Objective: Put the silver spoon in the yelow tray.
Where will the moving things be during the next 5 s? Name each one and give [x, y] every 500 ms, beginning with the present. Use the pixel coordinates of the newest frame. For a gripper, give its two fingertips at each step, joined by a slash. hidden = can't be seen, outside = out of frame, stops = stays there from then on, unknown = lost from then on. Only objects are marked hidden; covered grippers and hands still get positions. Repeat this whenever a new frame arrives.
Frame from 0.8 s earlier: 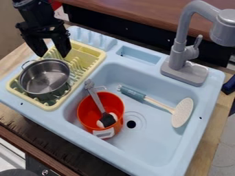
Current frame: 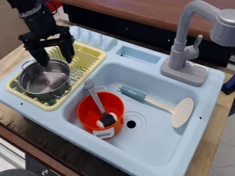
silver spoon: [98, 103] [98, 103] [98, 103] [98, 103] [98, 103] [98, 103] [101, 103] [97, 102] [95, 97] [94, 92] [94, 89]
black and white toy sushi: [107, 120] [107, 120] [107, 120] [107, 120] [107, 120] [107, 120] [106, 121] [101, 118] [101, 115] [101, 111] [105, 116]
black robot gripper: [45, 65]/[69, 62] [58, 70]/[85, 67] [68, 91]/[98, 86] [75, 103]/[106, 95] [78, 99]/[108, 91] [83, 100]/[112, 92] [89, 98]/[104, 94] [90, 96]/[100, 93] [88, 91]/[98, 88] [85, 87]/[96, 84] [85, 81]/[95, 78]

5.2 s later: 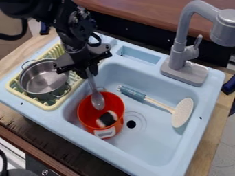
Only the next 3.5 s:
silver spoon: [94, 88] [102, 72] [96, 45] [91, 44] [86, 43] [85, 44] [83, 48] [83, 48]
black robot gripper: [85, 78]/[95, 75] [93, 63]/[103, 59] [85, 39]/[94, 35] [80, 39]/[87, 35] [74, 40]/[81, 35] [73, 43]/[81, 35] [69, 48]/[86, 32] [68, 47]/[86, 30]

